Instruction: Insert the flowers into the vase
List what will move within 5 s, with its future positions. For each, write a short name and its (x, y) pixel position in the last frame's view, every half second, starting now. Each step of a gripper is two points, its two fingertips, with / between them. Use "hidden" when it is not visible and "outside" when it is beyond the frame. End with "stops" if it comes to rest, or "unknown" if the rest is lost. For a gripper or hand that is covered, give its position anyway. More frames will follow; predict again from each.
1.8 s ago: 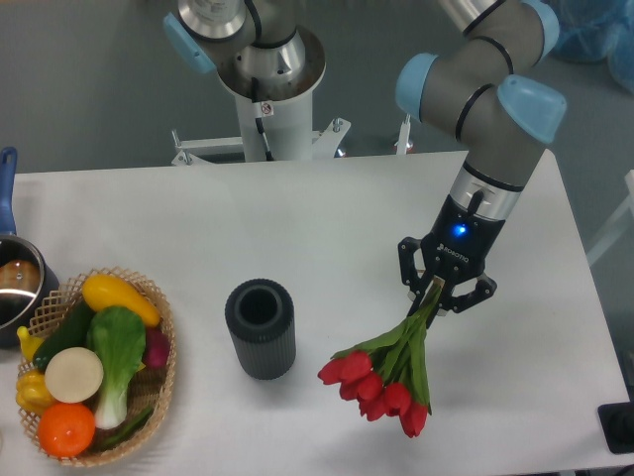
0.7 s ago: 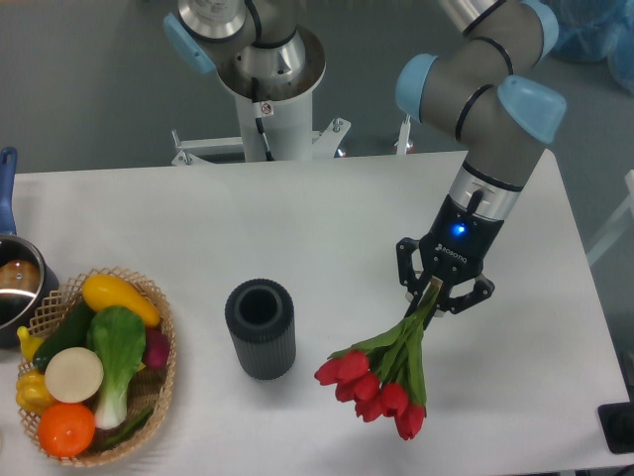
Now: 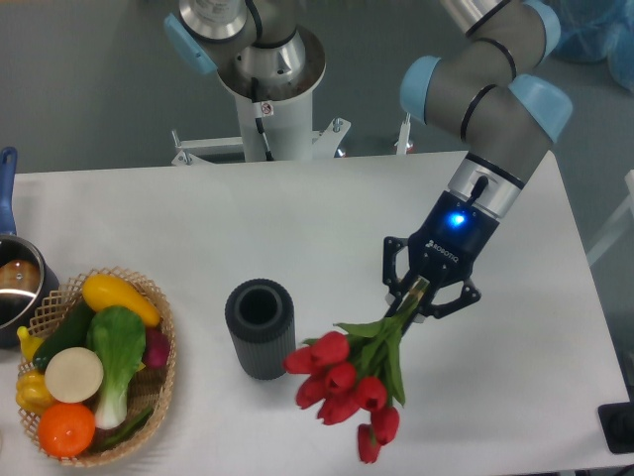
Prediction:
red tulip bouquet: (357, 372) (312, 334) (267, 290) (259, 245) (249, 214) (221, 210) (201, 220) (203, 226) (213, 233) (222, 243) (232, 252)
gripper: (406, 332)/(388, 320) (368, 329)/(351, 314) (310, 308)/(296, 291) (288, 273)/(275, 260) (284, 255)/(270, 242) (252, 255)/(239, 241) (223, 273)/(211, 258) (231, 271)/(218, 257) (235, 271)/(222, 258) (245, 281)/(231, 269) (253, 288)/(239, 276)

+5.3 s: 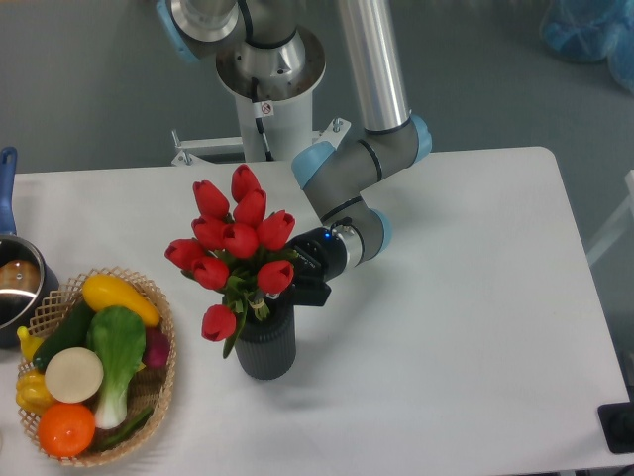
red tulip bouquet: (236, 261) (239, 269) (243, 276) (248, 280) (251, 282) (254, 285) (258, 291) (262, 298) (261, 301) (258, 302) (255, 303)
gripper: (257, 295)/(243, 283) (259, 299)/(245, 288) (263, 303)/(248, 293) (271, 307)/(256, 296) (270, 305)/(255, 294) (271, 306)/(254, 294) (278, 308)/(248, 289) (290, 310)/(248, 283) (305, 307)/(251, 275) (322, 290)/(267, 261) (386, 267)/(330, 238)

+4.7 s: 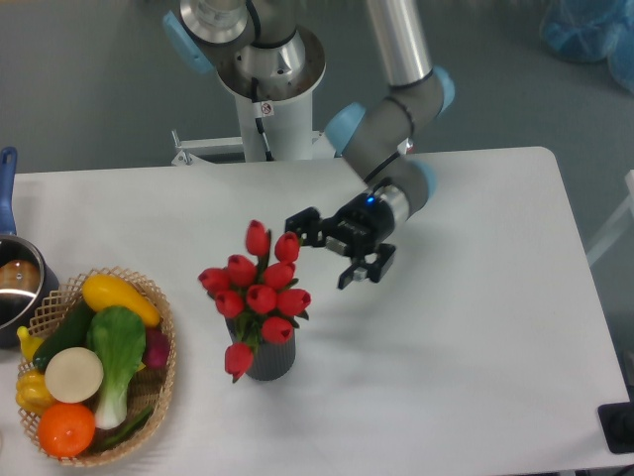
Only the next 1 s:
gripper: (338, 279)/(283, 252) (403, 265)/(347, 235) (455, 253)/(393, 224)

